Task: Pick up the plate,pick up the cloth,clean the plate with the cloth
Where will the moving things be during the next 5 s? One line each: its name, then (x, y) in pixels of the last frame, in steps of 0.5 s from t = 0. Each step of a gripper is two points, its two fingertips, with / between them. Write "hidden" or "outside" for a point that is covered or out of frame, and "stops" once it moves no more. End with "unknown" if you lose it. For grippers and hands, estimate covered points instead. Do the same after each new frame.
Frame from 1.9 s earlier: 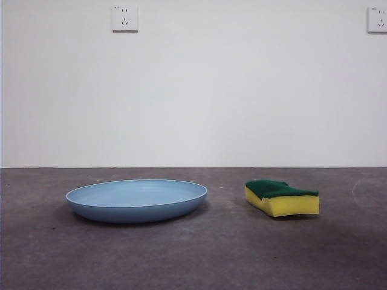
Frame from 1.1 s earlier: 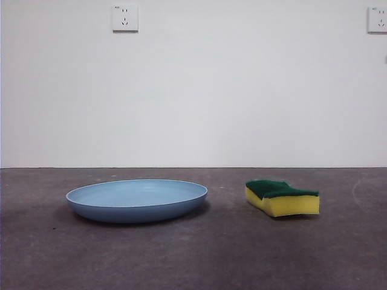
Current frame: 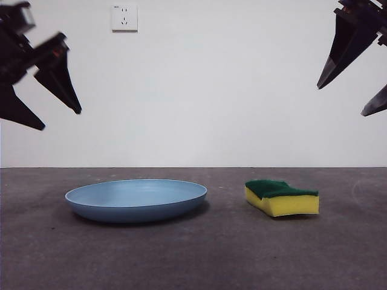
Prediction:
blue plate: (137, 201) (137, 201) (137, 202) (128, 150) (112, 95) (107, 85) (125, 131) (190, 132) (209, 136) (219, 132) (227, 124)
yellow and green sponge: (282, 198) (282, 198) (282, 198) (282, 198) (282, 198) (281, 199) (267, 132) (202, 99) (234, 120) (236, 126) (225, 117)
left gripper: (43, 128)/(80, 112) (61, 201)/(98, 191) (76, 198)/(91, 194) (76, 140)/(80, 139) (61, 82)/(65, 82) (56, 72)/(60, 71) (75, 113)/(79, 113) (132, 119)/(137, 118) (147, 117)/(152, 116) (153, 111)/(158, 109) (158, 106)/(163, 103)
right gripper: (319, 88)/(363, 114) (320, 88)/(363, 115) (314, 83)/(356, 109) (292, 100)/(333, 115) (268, 162)/(308, 162) (275, 197)/(290, 194) (268, 128)/(275, 127) (201, 96)/(209, 96) (232, 119)/(239, 117) (231, 126)/(238, 124) (218, 118)/(226, 117)

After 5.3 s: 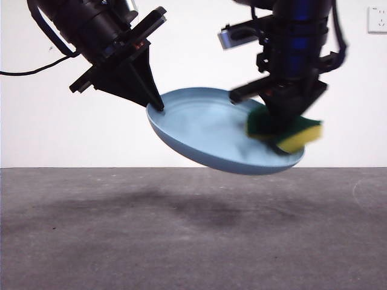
blue plate: (224, 131) (221, 120) (150, 169) (137, 194) (137, 202) stops
yellow and green sponge: (283, 130) (189, 105) (257, 56) (296, 1) hidden (282, 106) (285, 178) (290, 194) (293, 201) stops
left gripper: (158, 111)/(163, 109) (153, 114)/(158, 113) (99, 147)/(104, 147) (84, 175)/(93, 176) (89, 170)/(111, 166) (99, 110)/(134, 94) outside outside outside outside (51, 35)/(55, 31)
right gripper: (277, 132)/(284, 130) (188, 101)/(197, 101) (228, 86)/(236, 85) outside outside (276, 106)/(284, 104) (279, 177)/(290, 175) (280, 158)/(303, 159) (279, 123)/(316, 128) (321, 31)/(324, 32) (340, 19)/(343, 22)

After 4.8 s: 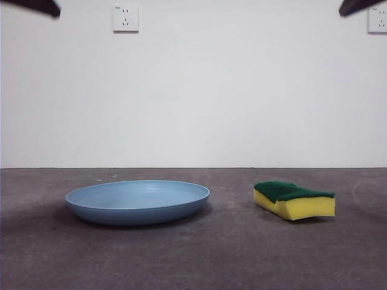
left gripper: (57, 16)/(60, 12) (42, 68)/(47, 62) (33, 55)/(37, 49) (20, 29)/(24, 24) outside outside outside outside outside outside outside
right gripper: (340, 13)/(343, 16) (339, 30)/(343, 34) (339, 30)/(342, 34) (339, 30)/(343, 34) (339, 30)/(343, 34) (339, 30)/(343, 34) (339, 30)/(343, 34) (339, 30)/(343, 34) (348, 25)/(351, 29) outside outside

